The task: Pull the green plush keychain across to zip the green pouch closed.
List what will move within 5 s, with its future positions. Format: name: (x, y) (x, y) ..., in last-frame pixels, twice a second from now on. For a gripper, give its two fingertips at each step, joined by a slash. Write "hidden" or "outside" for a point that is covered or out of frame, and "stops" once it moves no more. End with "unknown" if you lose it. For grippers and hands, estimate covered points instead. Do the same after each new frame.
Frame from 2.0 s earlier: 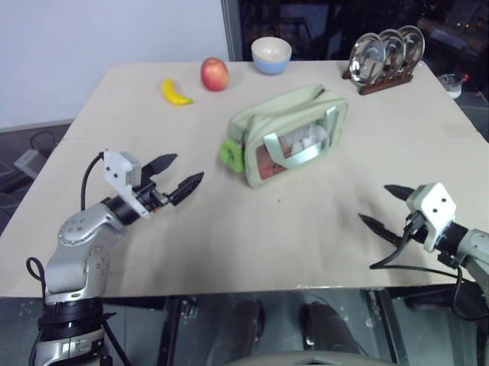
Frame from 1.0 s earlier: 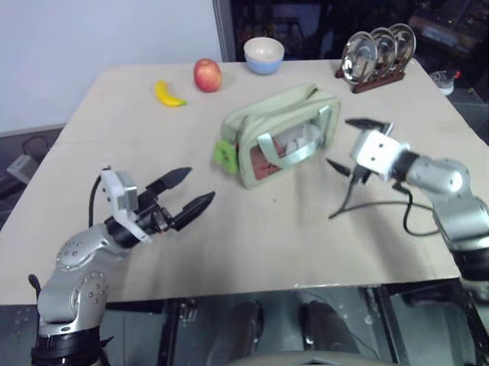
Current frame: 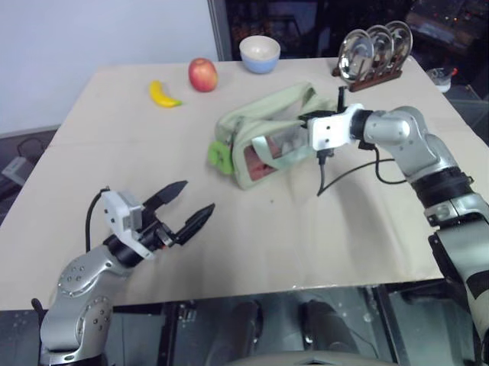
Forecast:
green zippered pouch: (275, 136) (280, 142) (284, 148) (284, 148) (284, 148) (284, 148) (283, 147) (283, 147) (282, 147) (280, 146) (278, 146)
green plush keychain: (220, 157) (222, 156) (224, 155) (222, 149) (223, 152) (223, 142) (222, 133) (223, 109) (258, 117) (260, 113) (256, 112)
left gripper: (188, 181)/(215, 203) (187, 172)/(214, 192) (185, 162)/(213, 178) (203, 158)/(217, 166) (208, 146)/(212, 147) (210, 134)/(214, 137) (213, 123)/(216, 128) (217, 97)/(221, 104) (257, 97)/(260, 125) (219, 123)/(230, 144) (218, 141)/(233, 157)
right gripper: (297, 117)/(300, 125) (303, 128)/(305, 133) (307, 137)/(308, 142) (307, 138)/(308, 142) (307, 138)/(308, 143) (306, 138)/(307, 142) (305, 137)/(306, 142) (304, 137)/(305, 142) (302, 137)/(302, 142) stops

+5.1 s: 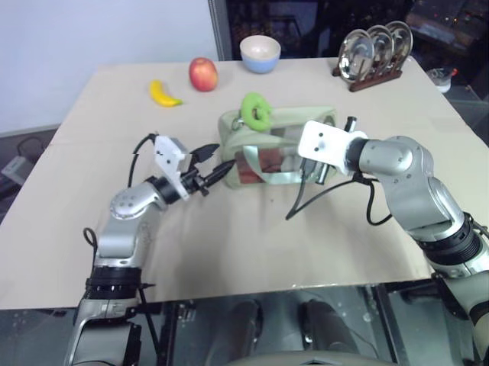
green zippered pouch: (278, 146) (278, 146) (279, 146) (278, 146) (278, 146) (278, 145) (282, 144) (283, 142) (276, 138) (272, 143) (268, 148)
green plush keychain: (256, 112) (254, 108) (251, 107) (249, 104) (252, 103) (252, 98) (257, 85) (263, 75) (273, 60) (302, 99) (331, 138)
left gripper: (220, 144)/(236, 159) (223, 155)/(233, 157) (222, 155)/(232, 156) (222, 155)/(233, 156) (223, 156)/(233, 157) (221, 156)/(232, 157) (221, 152)/(231, 153) (222, 149)/(231, 150) (217, 149)/(226, 149) (213, 152)/(222, 153) (209, 155)/(218, 156)
right gripper: (298, 138)/(299, 143) (295, 126)/(290, 146) (269, 103)/(261, 118) (251, 99)/(250, 124) (247, 107)/(247, 117) (250, 105)/(250, 110) (261, 87)/(261, 93) (270, 78)/(270, 83) (281, 66)/(280, 71) (305, 104)/(303, 109) (328, 143)/(326, 148)

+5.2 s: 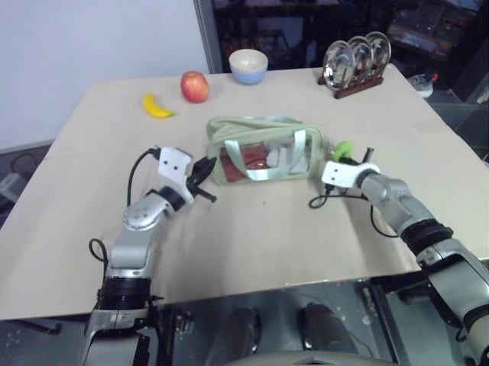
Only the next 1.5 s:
green zippered pouch: (266, 150) (269, 149) (274, 145) (279, 142)
left gripper: (208, 156)/(217, 157) (210, 154)/(219, 154) (213, 158)/(226, 165) (186, 180)/(201, 190)
right gripper: (338, 159)/(335, 163) (341, 156)/(338, 160) (355, 154)/(337, 175) (370, 178)/(347, 207)

